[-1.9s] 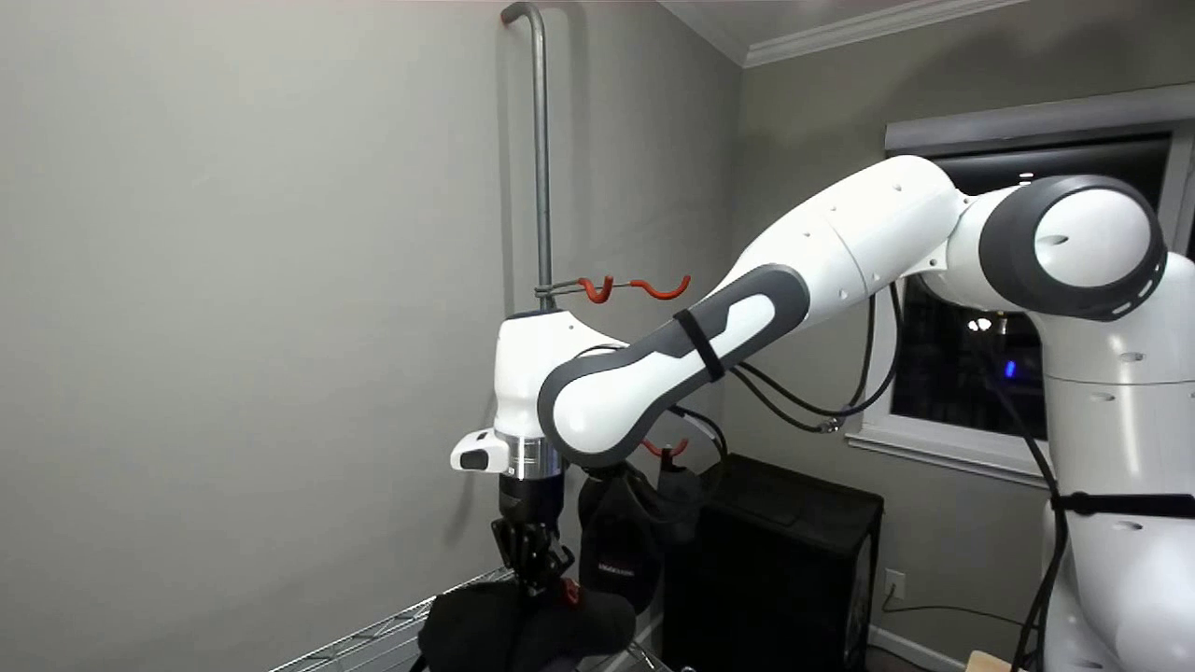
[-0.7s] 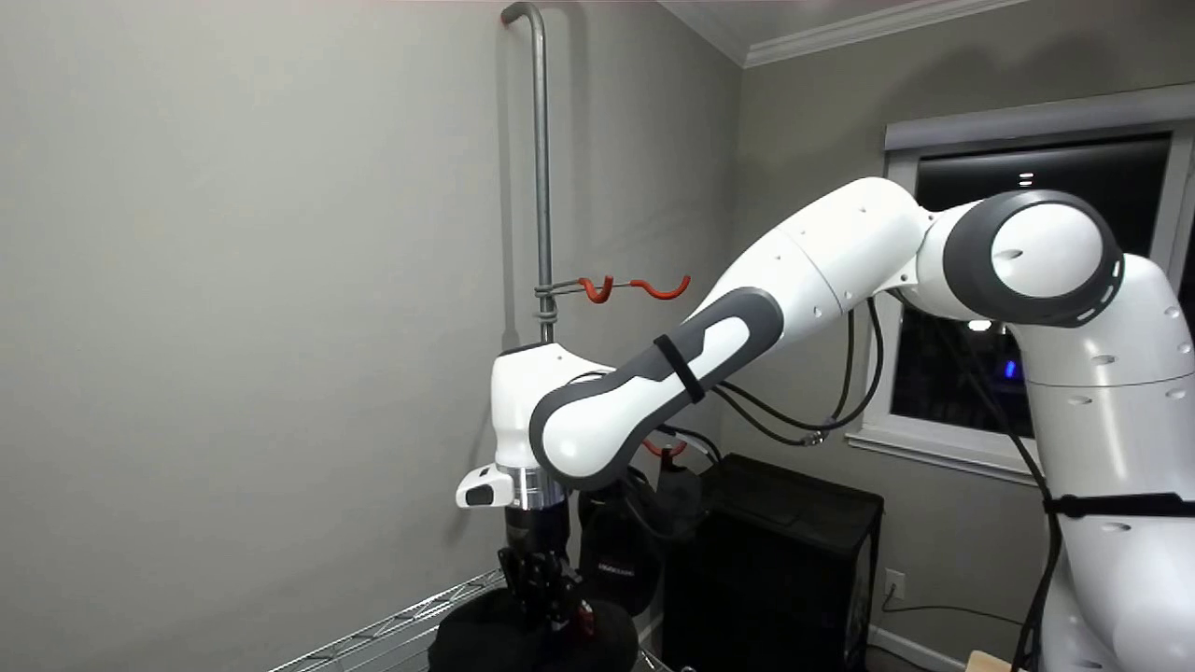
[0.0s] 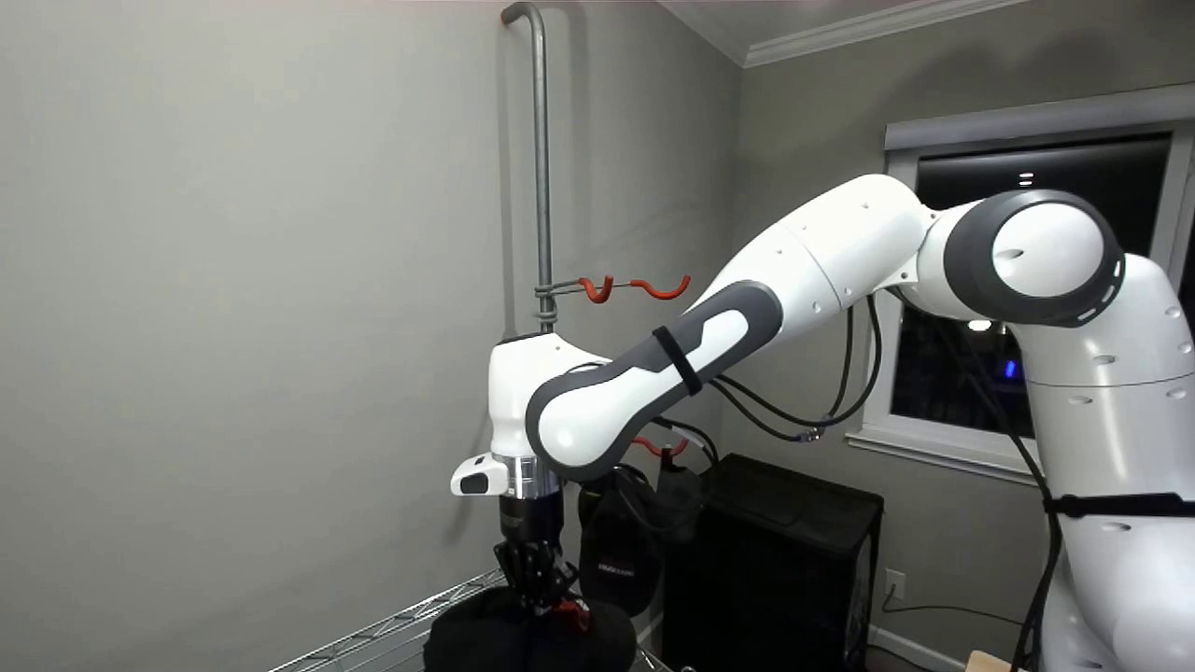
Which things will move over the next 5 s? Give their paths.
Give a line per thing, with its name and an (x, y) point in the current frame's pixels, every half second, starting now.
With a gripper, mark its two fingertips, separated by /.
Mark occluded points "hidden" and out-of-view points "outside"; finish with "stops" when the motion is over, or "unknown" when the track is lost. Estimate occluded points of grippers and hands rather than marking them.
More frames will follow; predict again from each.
black baseball cap: (502, 637) (486, 591) (470, 502) (481, 478) (551, 405) (605, 383) (650, 384) (677, 372) (692, 347) (707, 323) (728, 265)
gripper: (538, 627)/(539, 627) (512, 555)/(513, 556) (497, 460)/(497, 461) (505, 437)/(505, 437) (573, 362)/(574, 363) (624, 338)/(625, 339) (664, 346)/(664, 346) (704, 355)/(703, 355) (715, 322)/(714, 322) (713, 281)/(712, 281) (729, 226)/(728, 226)

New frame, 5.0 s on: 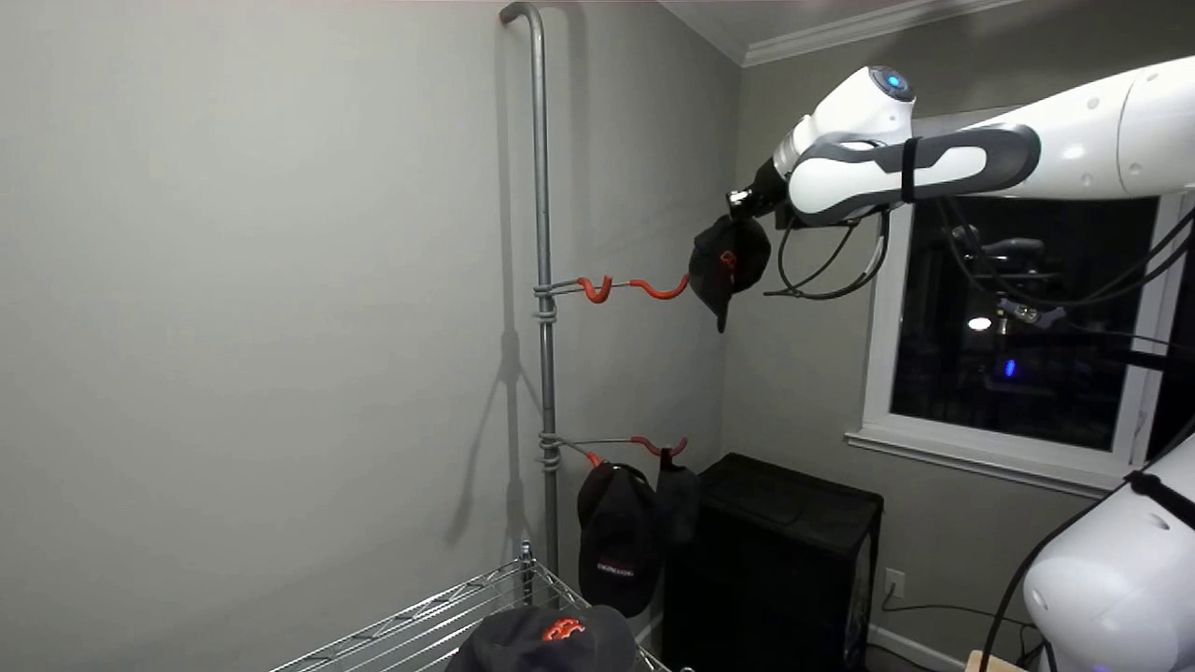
black baseball cap: (728, 265) (698, 265) (690, 305) (682, 348) (662, 342) (667, 362) (666, 363) (666, 365) (669, 363) stops
gripper: (729, 226)/(728, 226) (699, 222)/(699, 222) (684, 267)/(684, 267) (692, 300)/(691, 301) (690, 293)/(687, 308) (689, 289)/(684, 315) (671, 347)/(672, 374) (648, 402)/(660, 436) (592, 459)/(614, 504) (543, 542)/(576, 586) (521, 603)/(567, 643)

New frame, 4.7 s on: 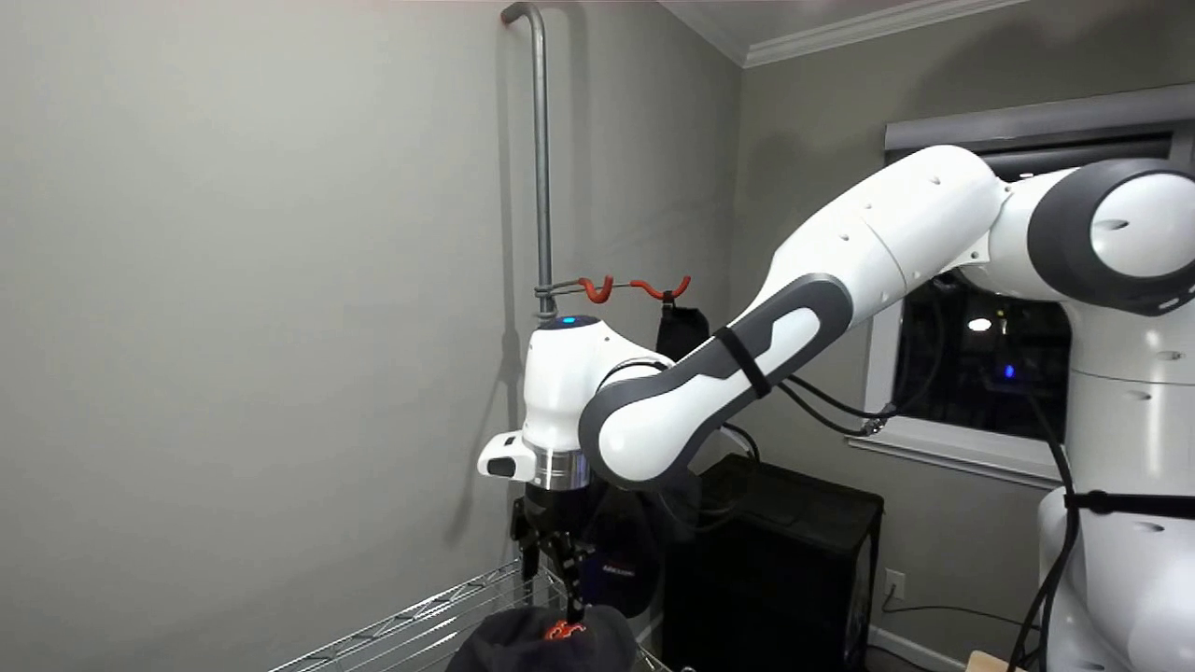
navy cap with red B logo: (545, 648) (545, 649) (545, 650) (531, 640) (493, 573) (461, 482) (453, 411) (475, 372) (537, 346) (598, 325) (640, 313)
gripper: (533, 575)/(573, 616) (509, 622)/(556, 662) (510, 658)/outside (507, 649)/(510, 653) (479, 535)/(480, 537) (470, 438)/(470, 439) (463, 361)/(462, 362) (485, 338)/(485, 340) (552, 300)/(552, 302) (616, 276)/(617, 278) (659, 268)/(659, 269)

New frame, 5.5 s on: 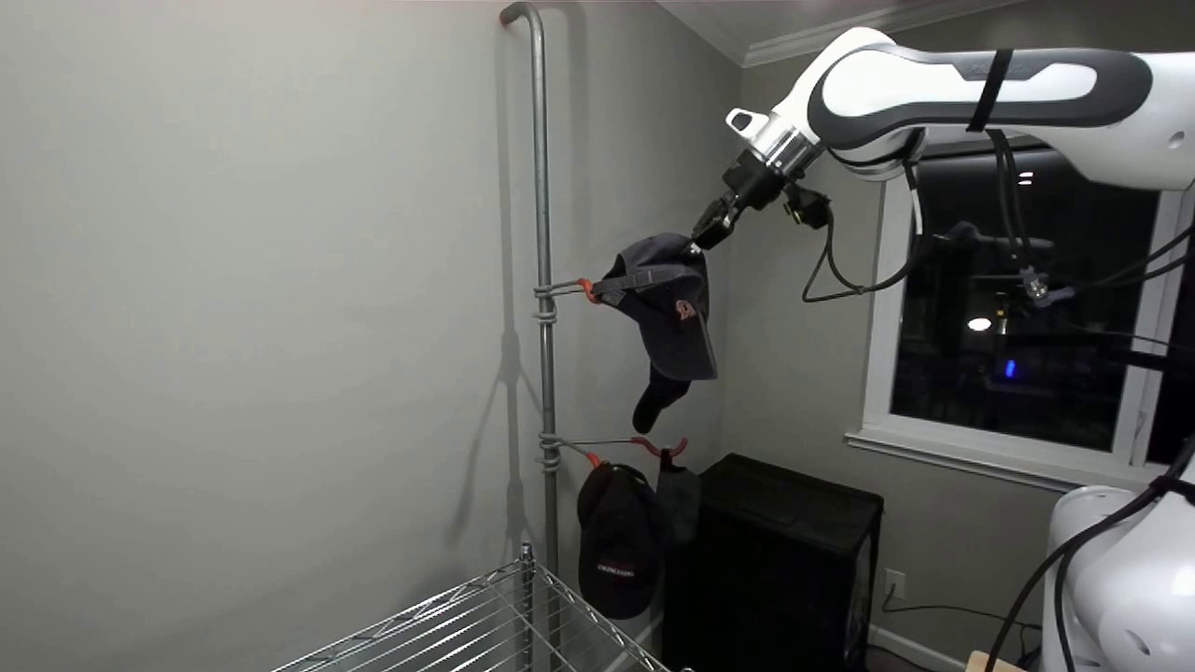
navy cap with red B logo: (663, 302) (665, 281) (662, 281) (658, 283) (650, 287) (607, 315) (564, 343) (566, 345) (595, 349) (610, 354) (606, 356)
gripper: (681, 262)/(681, 262) (683, 244)/(682, 245) (673, 223)/(672, 223) (673, 215)/(673, 216) (668, 259)/(667, 260) (665, 291)/(661, 294) (681, 294)/(665, 308) (712, 308)/(695, 333) (749, 342)/(750, 372) (754, 346)/(767, 379) (751, 350)/(766, 384)

